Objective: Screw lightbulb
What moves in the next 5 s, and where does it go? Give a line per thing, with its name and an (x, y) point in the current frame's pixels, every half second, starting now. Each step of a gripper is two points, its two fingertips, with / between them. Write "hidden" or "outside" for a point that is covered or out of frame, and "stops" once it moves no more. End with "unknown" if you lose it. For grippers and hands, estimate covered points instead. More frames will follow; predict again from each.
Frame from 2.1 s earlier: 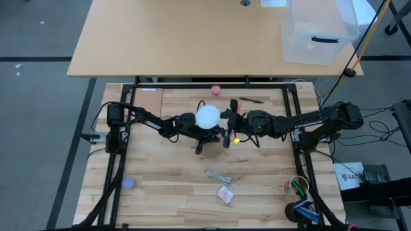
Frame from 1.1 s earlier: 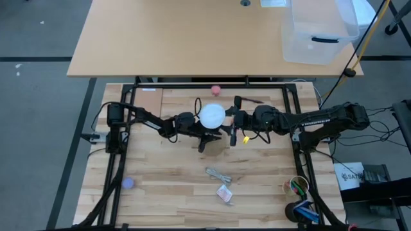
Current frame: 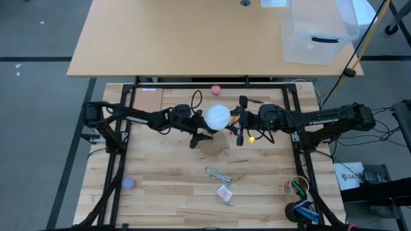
white lightbulb: (218, 117) (226, 114) (235, 110) (245, 119) (248, 136) (248, 144) (247, 144) (247, 144) (246, 144) (243, 144) (240, 145)
robot's left gripper: (214, 130)/(213, 138) (201, 122)/(201, 131) (183, 111)/(186, 119) (183, 111)/(185, 119) (183, 112)/(186, 120) (184, 112)/(186, 120) (184, 112)/(186, 120) (184, 112)/(186, 120) (184, 113)/(186, 121) (184, 114)/(186, 122) (172, 119)/(172, 119)
robot's right gripper: (219, 124)/(220, 115) (223, 116)/(226, 107) (233, 117)/(237, 111) (244, 125)/(250, 121) (248, 136)/(255, 134) (249, 143)/(255, 141) (246, 143)/(253, 141) (244, 145)/(251, 143) (243, 146)/(252, 142) (243, 137)/(250, 131) (259, 119)/(259, 118)

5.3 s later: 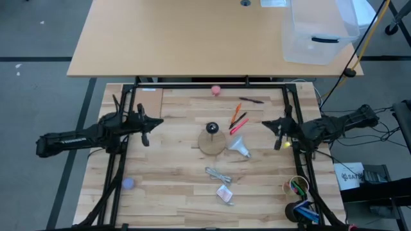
robot's left gripper: (165, 121)/(165, 121) (163, 127)/(163, 127) (163, 129)/(163, 129) (164, 131)/(164, 131) (164, 131)/(164, 131) (165, 132)/(165, 132) (165, 130)/(165, 130) stops
robot's right gripper: (262, 122)/(262, 122) (263, 133)/(263, 133) (264, 140)/(264, 140) (261, 146)/(261, 146) (259, 141)/(259, 141) (258, 137)/(258, 137) (257, 134)/(257, 134) stops

